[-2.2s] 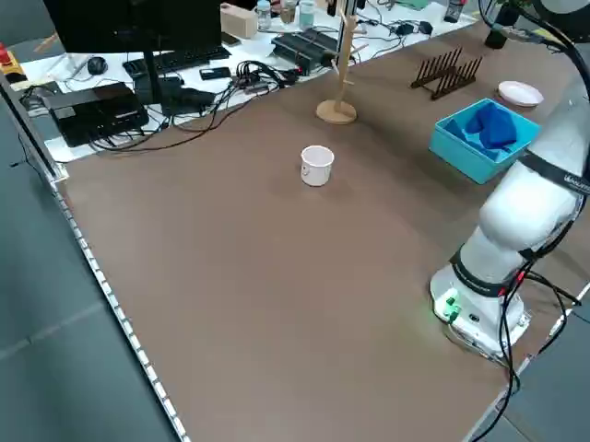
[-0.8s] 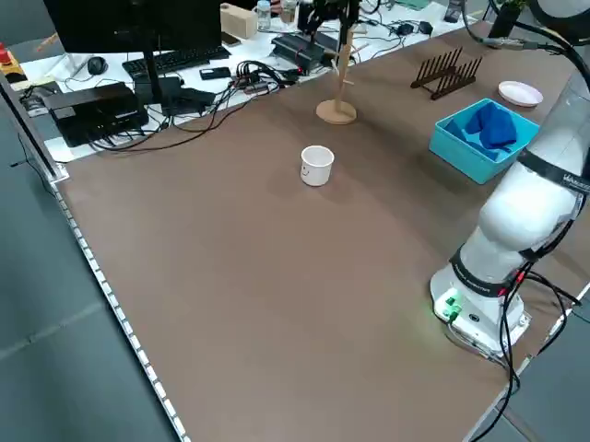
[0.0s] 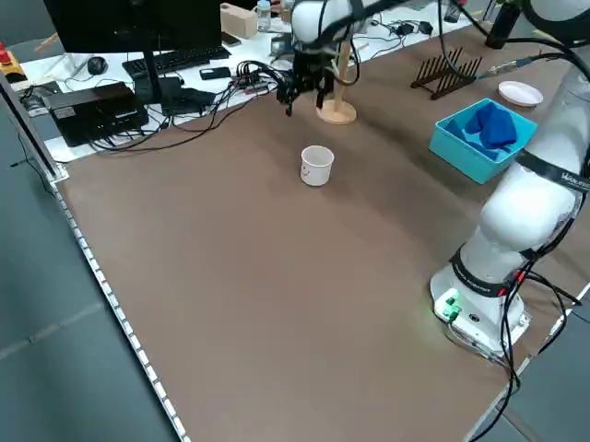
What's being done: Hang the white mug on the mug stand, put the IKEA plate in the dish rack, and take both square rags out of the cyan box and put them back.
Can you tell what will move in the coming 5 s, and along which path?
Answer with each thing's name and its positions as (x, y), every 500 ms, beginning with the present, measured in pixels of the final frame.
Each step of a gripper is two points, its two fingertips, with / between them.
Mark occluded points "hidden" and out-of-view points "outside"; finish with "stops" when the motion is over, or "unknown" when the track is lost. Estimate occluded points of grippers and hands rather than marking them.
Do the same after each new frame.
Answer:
white mug: (317, 166) (317, 166) (317, 166) (314, 143) (315, 109) (324, 79) (327, 73) (329, 73) stops
pale pink plate: (521, 93) (521, 93) (521, 93) (521, 93) (522, 84) (524, 62) hidden hidden hidden (483, 22) (481, 27)
robot's left gripper: (318, 108)/(290, 114) (314, 146)/(289, 154) (312, 165)/(298, 170) (301, 155)/(300, 156) (298, 98)/(296, 98) (311, 70)/(310, 70) (314, 65)/(313, 65) (316, 67)/(315, 66) (326, 69)/(313, 65) (335, 71)/(309, 65) (364, 60)/(334, 55)
robot's right gripper: outside (537, 39)/(528, 43) (530, 73)/(522, 77) (527, 84)/(520, 89) (523, 86)/(523, 86) (527, 59)/(527, 59) (543, 6)/(543, 7) outside outside outside (497, 7)/(496, 8)

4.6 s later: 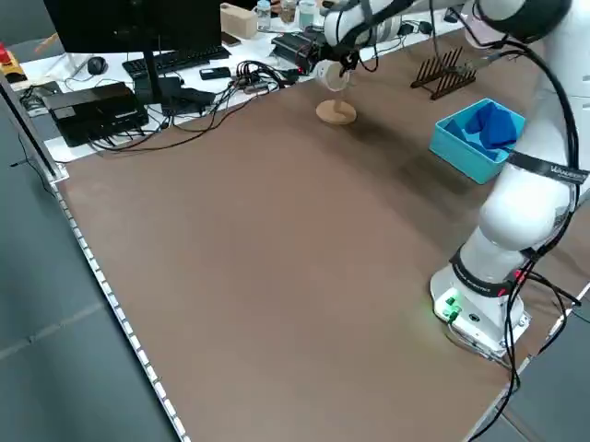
pale pink plate: (483, 22) (480, 28) (477, 34) (474, 41) hidden hidden hidden hidden hidden hidden (468, 55)
blue rag with pale edging: (470, 141) (470, 141) (470, 141) (470, 141) (470, 141) (470, 141) (471, 141) (472, 141) (467, 128) (459, 108) (451, 87)
robot's left gripper: (339, 74)/(312, 68) (374, 55)/(344, 49) (440, 58)/(409, 54) (481, 92)/(454, 92) (492, 119)/(465, 121) (475, 133)/(451, 135) (474, 145)/(453, 147) (465, 152)/(454, 153) (460, 146)/(458, 146) (469, 116)/(467, 116) (458, 80)/(457, 81)
robot's right gripper: outside (496, 8)/(495, 9) (496, 8)/(496, 8) (495, 7)/(495, 8) (494, 15)/(493, 15) (493, 20)/(492, 21) (490, 27)/(489, 28) (496, 19)/(481, 35) (497, 13)/(478, 32) (498, 7)/(477, 24) outside

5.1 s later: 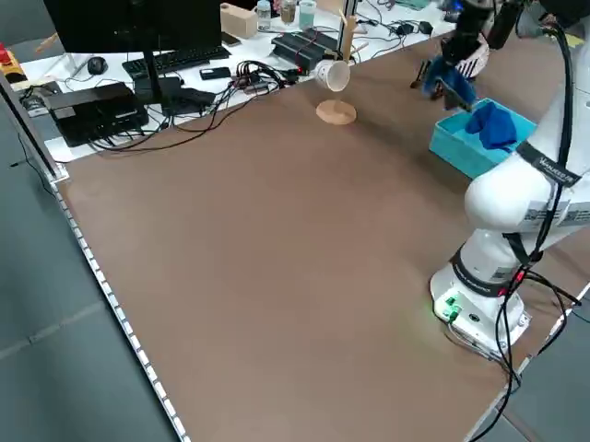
blue rag with pale edging: (449, 83) (415, 122) (380, 162) (339, 196) (289, 222) (272, 223) (305, 186) (285, 196) (265, 205) (244, 215) (257, 203)
deep blue rag: (492, 126) (492, 126) (492, 126) (492, 126) (492, 126) (492, 126) (492, 126) (492, 121) (492, 116) (491, 111) (505, 76)
robot's left gripper: (449, 74)/(447, 74) (391, 81)/(389, 81) (362, 144)/(361, 144) (334, 193)/(332, 193) (271, 224)/(269, 225) (259, 213)/(257, 213) (304, 175)/(302, 175) (338, 149)/(337, 149) (293, 175)/(292, 176) (242, 198)/(240, 198) (257, 189)/(255, 189)
robot's right gripper: outside outside outside outside (521, 20)/(506, 25) (513, 71)/(495, 76) (508, 102)/(491, 109) (502, 115)/(486, 121) (494, 119)/(491, 120) (496, 96)/(495, 96) (510, 47)/(510, 47)

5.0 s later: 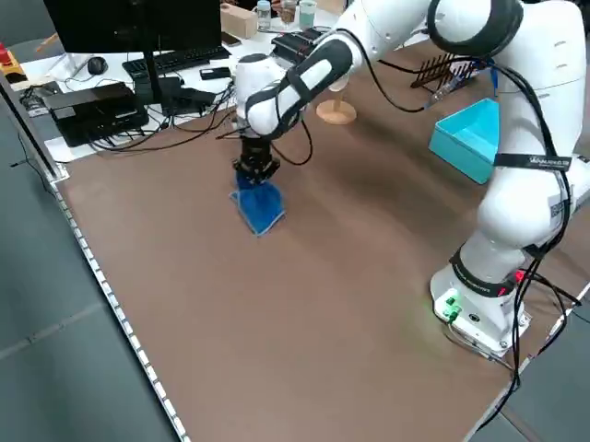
blue rag with pale edging: (257, 203) (297, 172) (336, 141) (376, 122) (416, 120) (457, 119) (479, 125) (472, 142) stops
deep blue rag: (505, 76) (503, 77) (500, 79) (502, 79) (510, 79) (518, 78) (518, 80) (507, 84) (507, 73) (510, 58) (513, 50)
robot's left gripper: (257, 189)/(255, 189) (306, 154)/(305, 154) (320, 134)/(319, 134) (385, 97)/(384, 97) (439, 87)/(437, 87) (473, 92)/(471, 92) (484, 113)/(480, 114) (485, 96)/(465, 103) (448, 43)/(425, 49) outside/(377, 4) outside
robot's right gripper: (510, 47)/(510, 47) (517, 30)/(516, 30) (512, 56)/(511, 56) (511, 67)/(511, 67) (517, 70)/(516, 70) (529, 70)/(529, 70) (520, 72)/(520, 73) (503, 80)/(503, 80) (501, 87)/(501, 87) (516, 45)/(516, 45) (521, 31)/(520, 31)

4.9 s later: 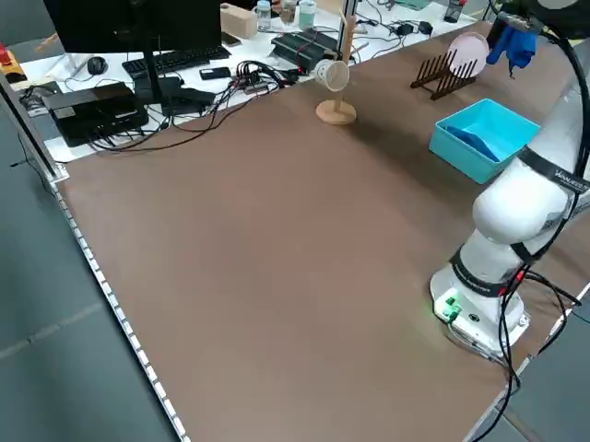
deep blue rag: (513, 46) (513, 65) (513, 84) (511, 100) (507, 115) (503, 123) (500, 129) (497, 135) stops
robot's left gripper: outside outside/(338, 0) outside/(339, 2) (373, 1)/(344, 6) (369, 3)/(340, 8) (368, 1)/(340, 6) (365, 2)/(337, 7) outside/(335, 5) (357, 1)/(330, 7) stops
robot's right gripper: (522, 29)/(522, 29) (521, 45)/(521, 45) (528, 64)/(528, 64) (523, 93)/(522, 93) (521, 101)/(520, 102) (522, 88)/(507, 94) (506, 36)/(486, 39) outside outside outside outside

